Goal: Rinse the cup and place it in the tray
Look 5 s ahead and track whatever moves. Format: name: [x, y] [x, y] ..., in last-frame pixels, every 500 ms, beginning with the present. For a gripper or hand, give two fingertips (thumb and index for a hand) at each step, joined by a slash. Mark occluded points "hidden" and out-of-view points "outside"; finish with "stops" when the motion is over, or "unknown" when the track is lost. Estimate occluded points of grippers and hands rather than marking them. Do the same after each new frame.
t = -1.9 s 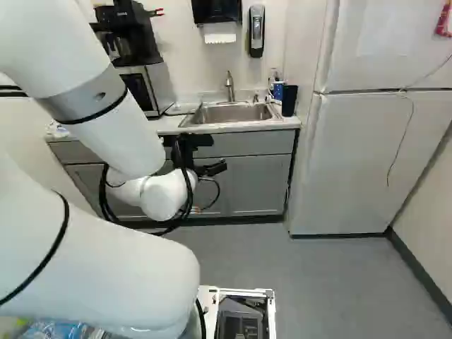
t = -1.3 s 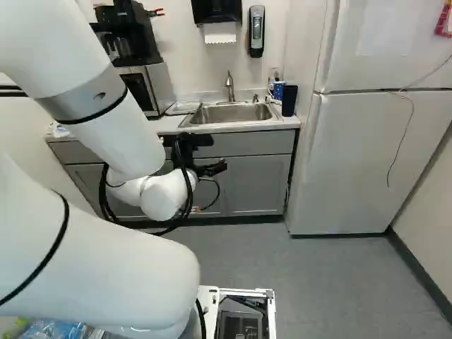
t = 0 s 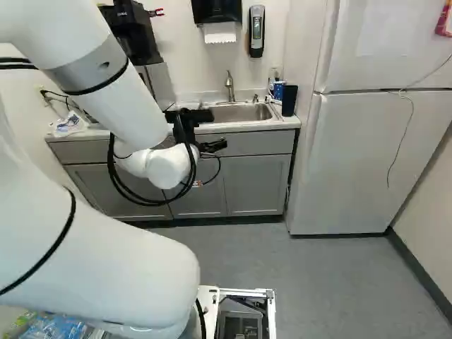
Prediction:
black robot gripper: [182, 145]/[226, 142] [182, 137]/[226, 135] [182, 130]/[226, 128] [182, 124]/[226, 122] [182, 119]/[226, 117] [182, 114]/[226, 112] [181, 109]/[226, 107] [181, 104]/[225, 102] [180, 97]/[225, 95] [179, 90]/[225, 88] [179, 82]/[224, 80]

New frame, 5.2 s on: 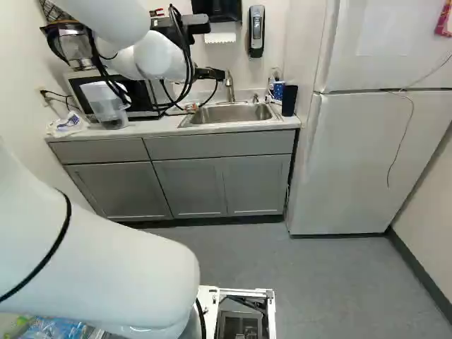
metal faucet handle: [229, 76] [229, 76] [229, 76] [229, 76] [229, 76] [227, 76] [216, 77] [200, 78] [194, 79] [191, 80] [188, 82]
black robot gripper: [179, 78]/[224, 76] [178, 69]/[224, 67] [177, 61]/[223, 59] [177, 52]/[223, 50] [177, 48]/[222, 46] stops

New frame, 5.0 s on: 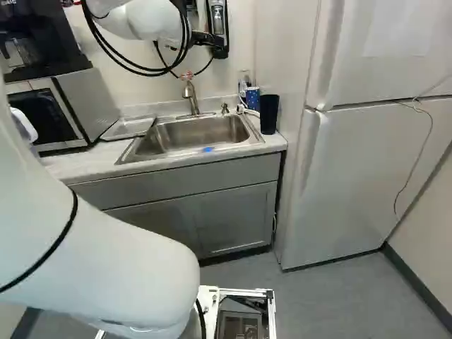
black robot gripper: [177, 47]/[222, 45] [177, 47]/[222, 45] [177, 47]/[222, 45] [176, 49]/[221, 47] [175, 54]/[219, 52] [174, 62]/[216, 60] [174, 70]/[215, 69] [175, 75]/[214, 74] [175, 77]/[214, 76] stops
human hand on the left: outside outside outside outside outside [451, 292]/[415, 280] [451, 275]/[405, 269] [451, 271]/[401, 265] [451, 275]/[404, 270] [451, 275]/[401, 268] [451, 274]/[405, 268]
human hand on the right: outside outside outside outside outside [451, 204]/[402, 224] [449, 204]/[392, 216] [447, 208]/[390, 214] [450, 209]/[393, 216] [451, 205]/[395, 215] [451, 206]/[398, 216]

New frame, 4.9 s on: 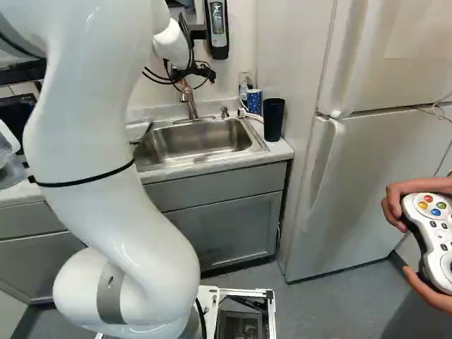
black robot gripper: [177, 80]/[214, 79] [177, 81]/[214, 80] [178, 80]/[215, 80] [178, 79]/[215, 79] [179, 76]/[216, 76] [179, 73]/[216, 73] [179, 73]/[216, 72] [177, 73]/[213, 73] [172, 75]/[209, 74] [167, 81]/[206, 80] [161, 88]/[204, 87]
human hand on the left: [451, 274]/[405, 268] [451, 274]/[408, 268] [451, 273]/[408, 267] [451, 270]/[407, 263] [451, 269]/[405, 262] [451, 268]/[405, 261] [451, 265]/[408, 257] [451, 259]/[408, 251] [451, 272]/[413, 265] [451, 307]/[423, 299] [451, 317]/[424, 310]
human hand on the right: [451, 206]/[398, 216] [451, 206]/[400, 216] [451, 206]/[401, 216] [451, 205]/[399, 213] [449, 207]/[397, 213] [449, 206]/[397, 212] [451, 200]/[400, 209] [451, 195]/[402, 206] [451, 202]/[411, 216] [451, 220]/[425, 242] [451, 227]/[428, 251]

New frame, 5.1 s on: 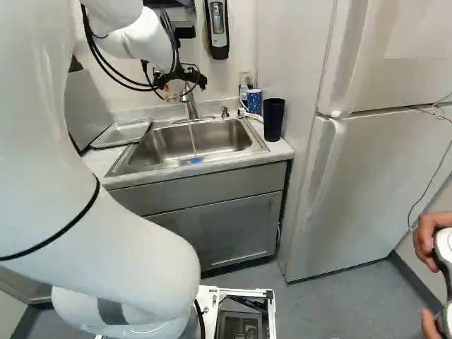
black robot gripper: [160, 90]/[203, 89] [161, 94]/[204, 93] [161, 98]/[205, 97] [166, 101]/[209, 100] [178, 100]/[218, 101] [191, 99]/[230, 103] [202, 100]/[241, 106] [207, 103]/[246, 110] [212, 105]/[250, 115] [223, 108]/[258, 122] [236, 109]/[270, 127]
human hand on the left: [451, 318]/[424, 311] [451, 317]/[423, 310] [451, 316]/[423, 309] [451, 314]/[422, 305] [451, 308]/[420, 294] [451, 303]/[413, 288] [451, 296]/[405, 287] [451, 287]/[399, 284] [451, 279]/[393, 282] [449, 267]/[390, 278] [448, 264]/[389, 272]
human hand on the right: [451, 227]/[428, 252] [451, 229]/[429, 253] [451, 231]/[430, 254] [451, 232]/[433, 253] [451, 231]/[433, 250] [451, 228]/[425, 244] [451, 233]/[420, 239] [447, 237]/[416, 232] [441, 233]/[412, 227] [437, 229]/[409, 225] [437, 230]/[407, 225]

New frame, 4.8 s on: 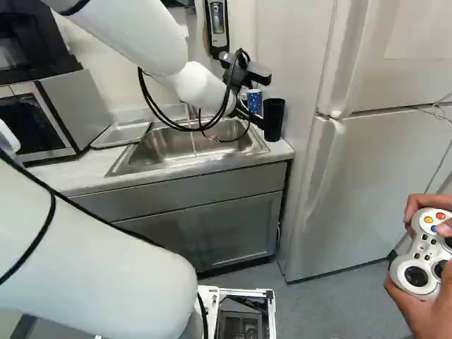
black robot gripper: [231, 109]/[266, 126] [244, 109]/[277, 129] [254, 109]/[287, 128] [255, 108]/[288, 127] [256, 108]/[289, 126] [255, 112]/[292, 122] [254, 113]/[292, 121] [253, 113]/[290, 122] [253, 113]/[289, 121] [256, 115]/[288, 119] [259, 116]/[287, 117]
human hand on the left: [448, 265]/[389, 278] [446, 263]/[389, 263] [444, 267]/[390, 266] [427, 280]/[390, 267] [415, 290]/[391, 270] [420, 291]/[392, 273] [441, 286]/[395, 278] [445, 287]/[400, 279] [448, 289]/[405, 280] [449, 293]/[406, 282] [450, 296]/[408, 284]
human hand on the right: [436, 229]/[408, 225] [439, 231]/[407, 225] [441, 232]/[409, 227] [439, 234]/[409, 228] [438, 236]/[409, 229] [438, 239]/[409, 233] [443, 246]/[411, 237] [448, 246]/[416, 238] [451, 247]/[419, 240] [451, 247]/[421, 241] [451, 247]/[423, 242]

